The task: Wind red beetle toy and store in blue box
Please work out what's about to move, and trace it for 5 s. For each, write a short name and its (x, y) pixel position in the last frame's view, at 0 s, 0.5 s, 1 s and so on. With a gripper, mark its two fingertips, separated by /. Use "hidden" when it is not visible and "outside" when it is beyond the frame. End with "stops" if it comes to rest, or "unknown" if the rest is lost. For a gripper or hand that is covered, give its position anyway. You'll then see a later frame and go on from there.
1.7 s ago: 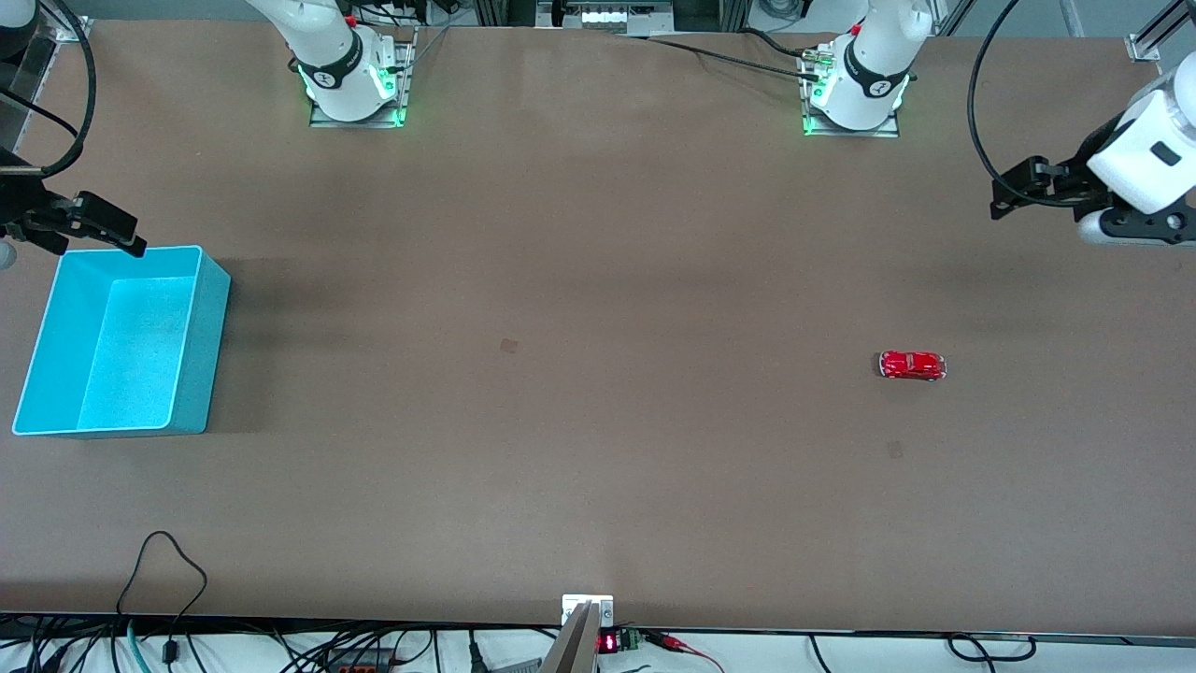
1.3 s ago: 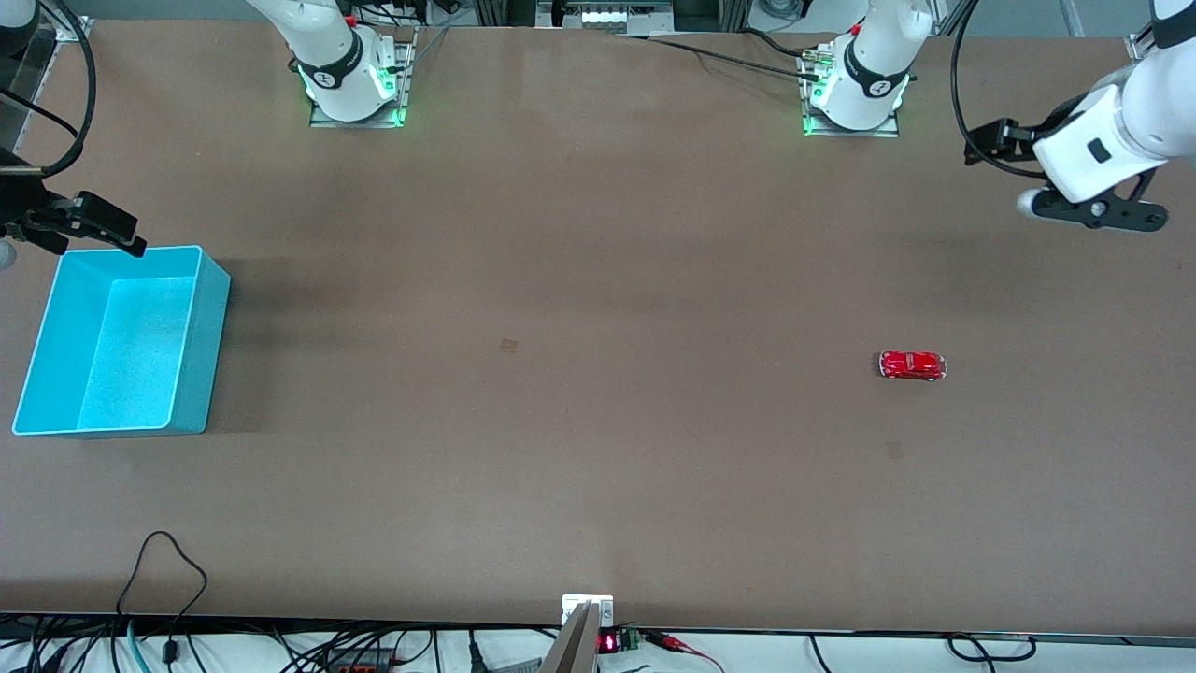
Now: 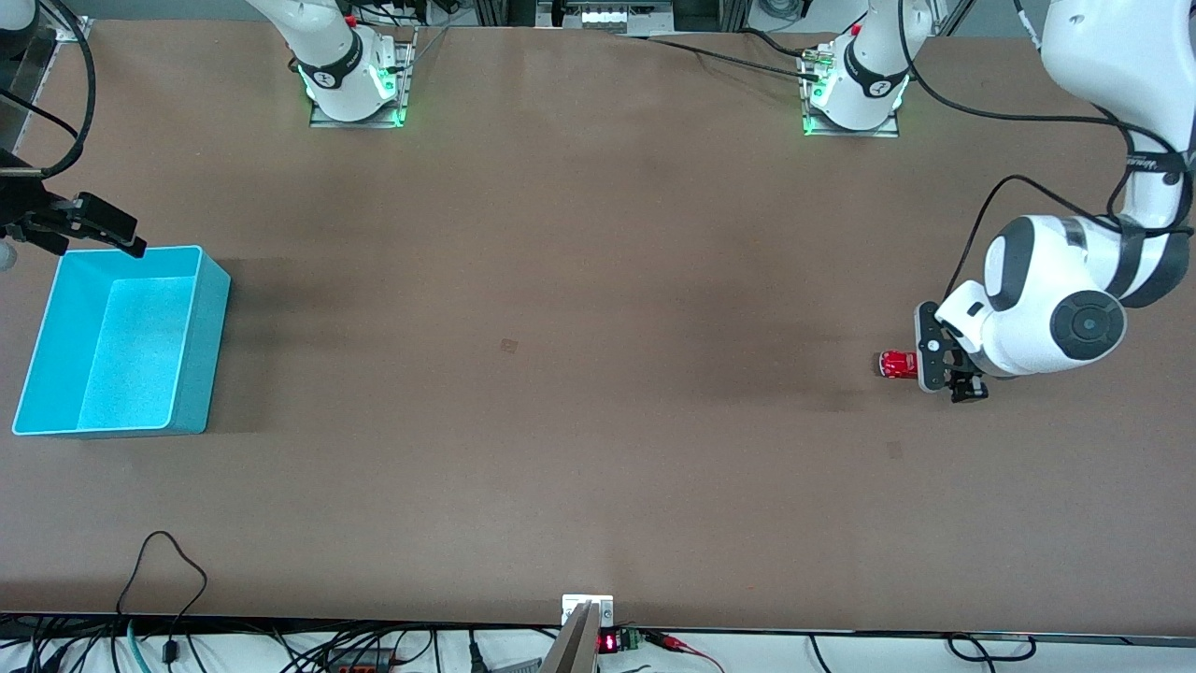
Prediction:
red beetle toy car: (912, 365) (913, 365) (913, 365) (917, 364) (940, 363) (962, 361) (985, 359) (959, 359) (824, 357) (606, 353) (428, 349)
robot's left gripper: (940, 327)/(944, 380) (922, 339)/(927, 388) (912, 343)/(915, 380) (915, 352)/(917, 371) (916, 352)/(918, 371) (955, 350)/(958, 369) (986, 348)/(990, 367) (988, 335)/(994, 376) (990, 319)/(998, 370) (951, 313)/(967, 369) (922, 305)/(959, 357)

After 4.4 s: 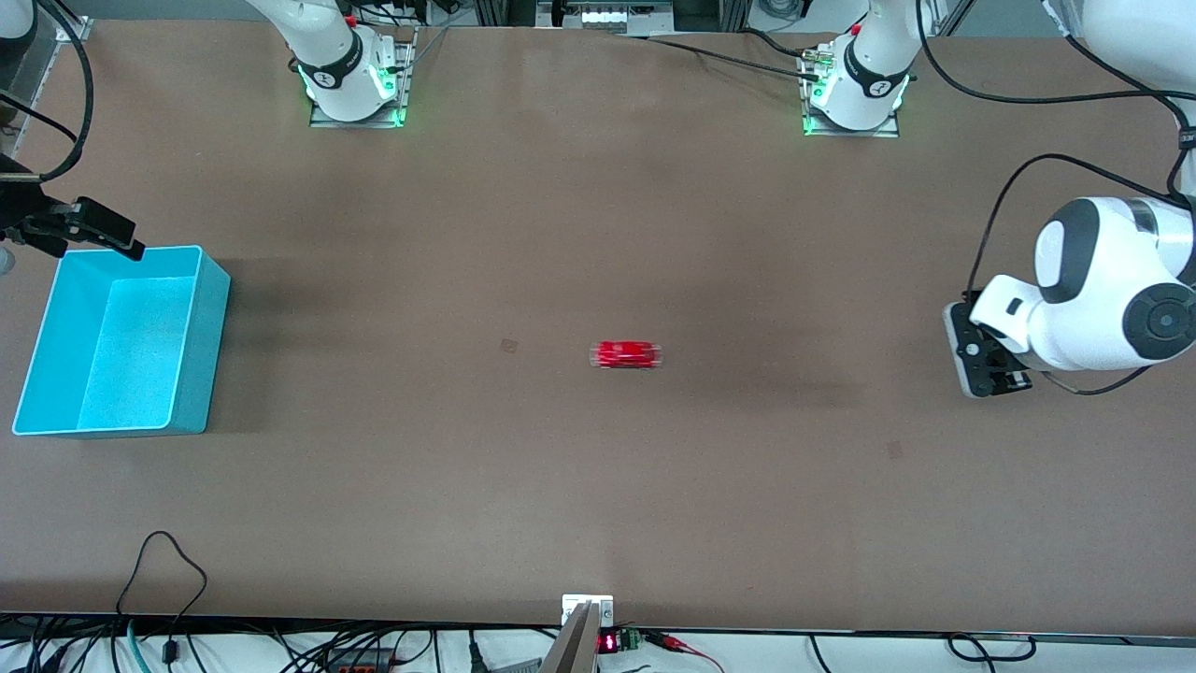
red beetle toy car: (626, 353) (448, 349) (315, 346) (252, 344) stops
robot's left gripper: (958, 315)/(973, 370) (921, 303)/(955, 356) (916, 313)/(971, 356) (960, 323)/(1032, 346) (976, 269)/(1051, 275) (995, 229)/(1069, 231) (1000, 246)/(1074, 248) stops
robot's right gripper: (64, 249)/(134, 252) (62, 250)/(132, 253) (62, 252)/(133, 256) (62, 252)/(132, 256) (62, 253)/(132, 257) (79, 287)/(147, 290) (130, 307)/(194, 306) (172, 353)/(231, 331) (202, 382)/(250, 347) (230, 386)/(247, 336) (240, 370)/(247, 321)

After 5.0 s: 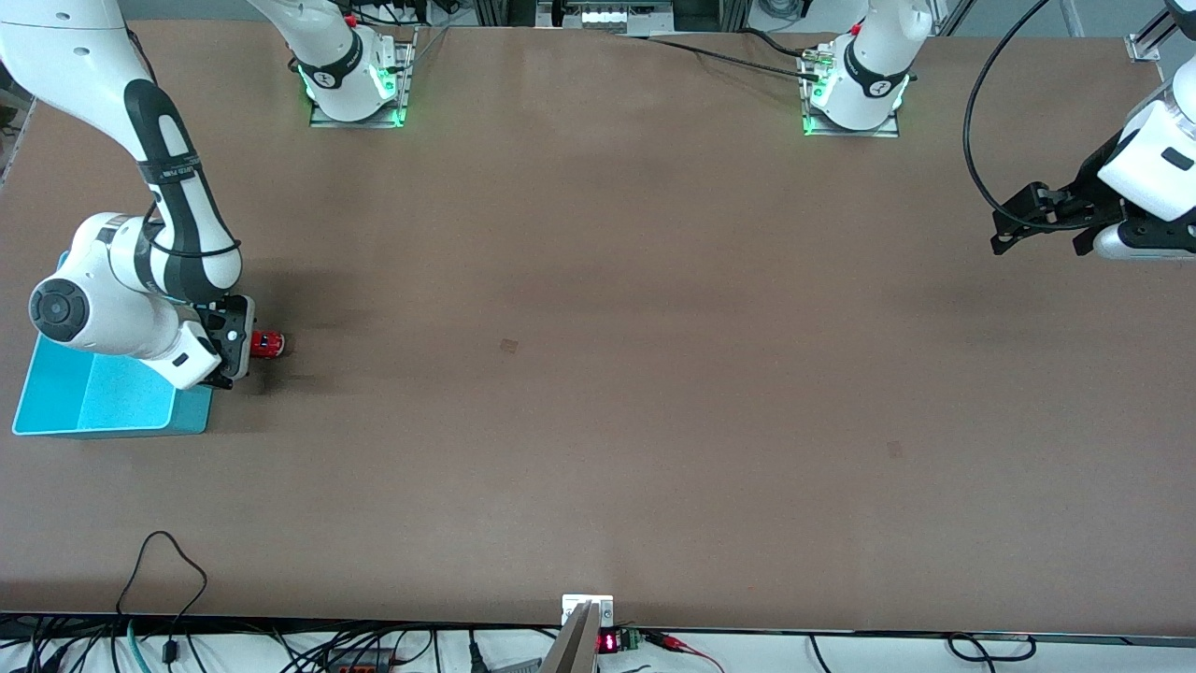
red beetle toy car: (252, 344) (252, 344) (254, 343) (256, 354) (254, 383) (195, 370) (156, 353) (137, 345) (143, 348) (152, 352) (155, 353)
robot's right gripper: (240, 370)/(247, 321) (252, 358)/(259, 311) (251, 357)/(257, 319) (258, 362)/(262, 340) (245, 397)/(265, 376) (191, 375)/(216, 367) (116, 356)/(143, 355) (111, 344)/(137, 344) (127, 349)/(151, 350) (141, 356)/(164, 358) (126, 359)/(169, 364)

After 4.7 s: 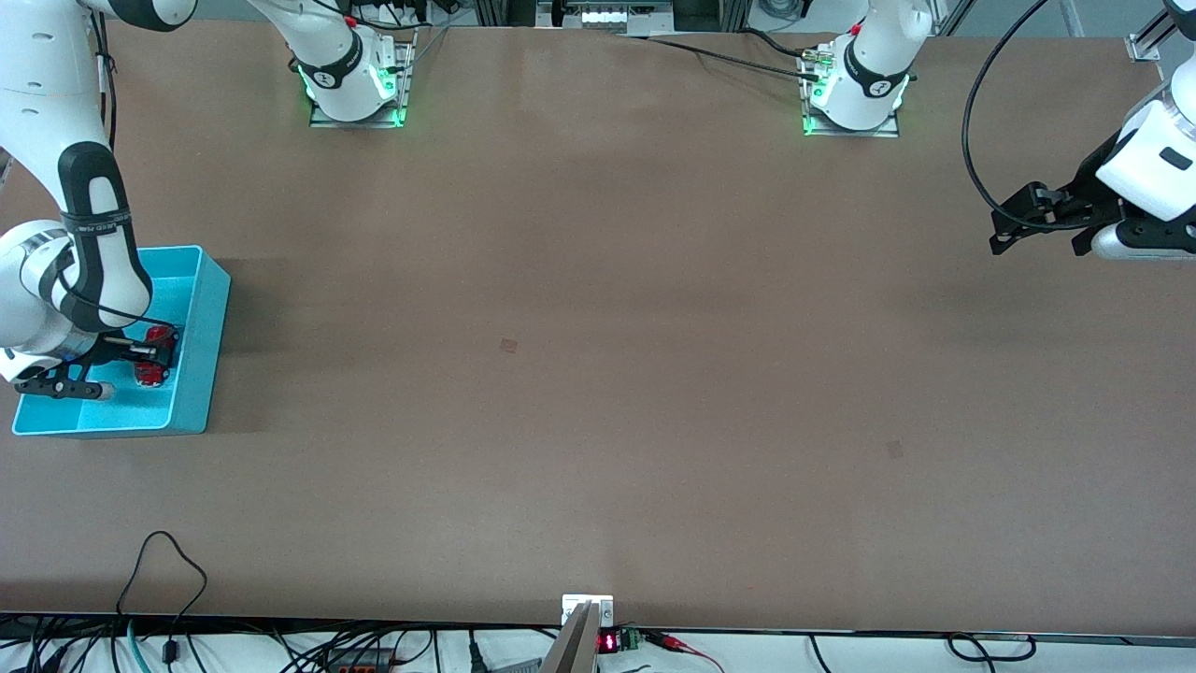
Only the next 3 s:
robot's right gripper: (141, 356)/(166, 359) (108, 363)/(157, 367) (42, 368)/(99, 366) (77, 327)/(140, 332) (45, 268)/(110, 274) (51, 257)/(122, 263) (54, 240)/(125, 245)

